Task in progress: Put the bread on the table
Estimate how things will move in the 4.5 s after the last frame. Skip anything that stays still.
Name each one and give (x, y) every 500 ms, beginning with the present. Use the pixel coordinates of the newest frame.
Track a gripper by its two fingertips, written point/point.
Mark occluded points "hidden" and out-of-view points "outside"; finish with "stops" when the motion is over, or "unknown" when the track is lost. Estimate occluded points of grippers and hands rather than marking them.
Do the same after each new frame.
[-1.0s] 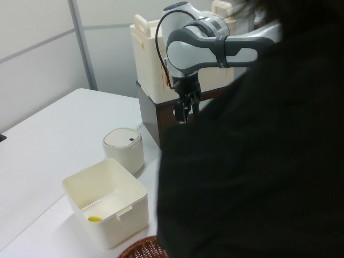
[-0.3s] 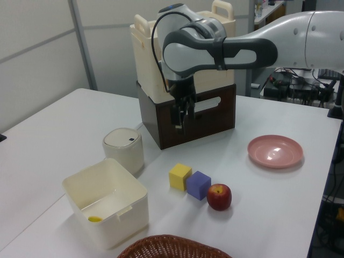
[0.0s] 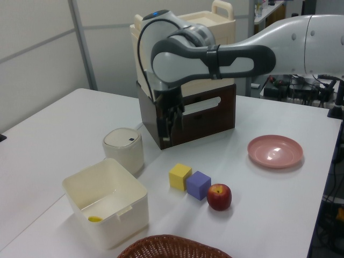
toasted bread loaf: hidden hidden hidden hidden hidden hidden (176, 211) (197, 167) (213, 163) (216, 145)
gripper: (180, 130)/(170, 146) (167, 167)/(157, 187) (168, 219)/(159, 249) outside outside outside (169, 215)/(168, 218) (195, 153)/(194, 154) (222, 127)/(221, 129) (225, 113)/(218, 126)

